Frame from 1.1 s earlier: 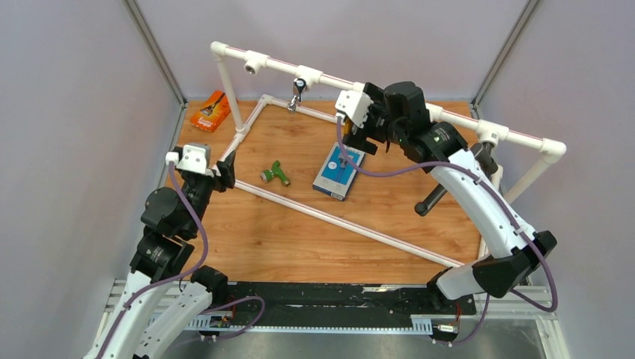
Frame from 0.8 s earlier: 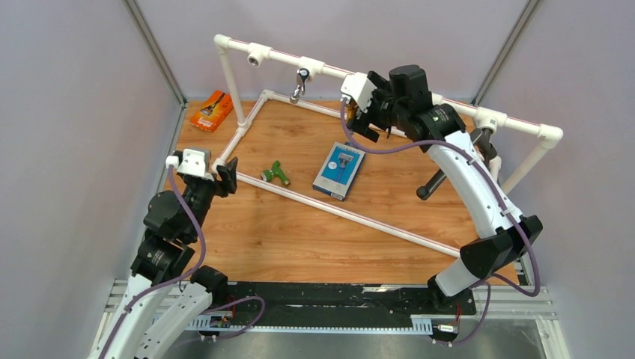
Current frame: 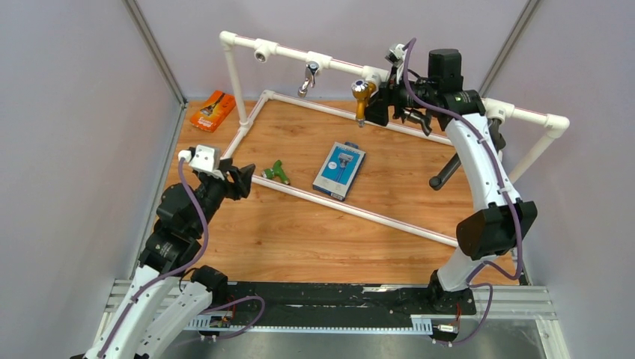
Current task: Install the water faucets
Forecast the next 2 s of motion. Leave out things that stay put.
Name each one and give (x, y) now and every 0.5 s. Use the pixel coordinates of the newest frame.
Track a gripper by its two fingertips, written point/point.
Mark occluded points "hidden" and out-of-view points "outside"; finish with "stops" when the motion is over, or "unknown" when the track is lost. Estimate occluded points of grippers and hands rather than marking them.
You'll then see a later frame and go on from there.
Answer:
robot's left gripper: (234, 159)/(254, 164) (258, 153)/(276, 159) (305, 136)/(323, 143) (270, 123)/(295, 125) (179, 162)/(209, 154)
robot's right gripper: (361, 112)/(371, 99) (375, 101)/(376, 100) (369, 100)/(369, 100) (400, 89)/(442, 71) (462, 147)/(509, 145)

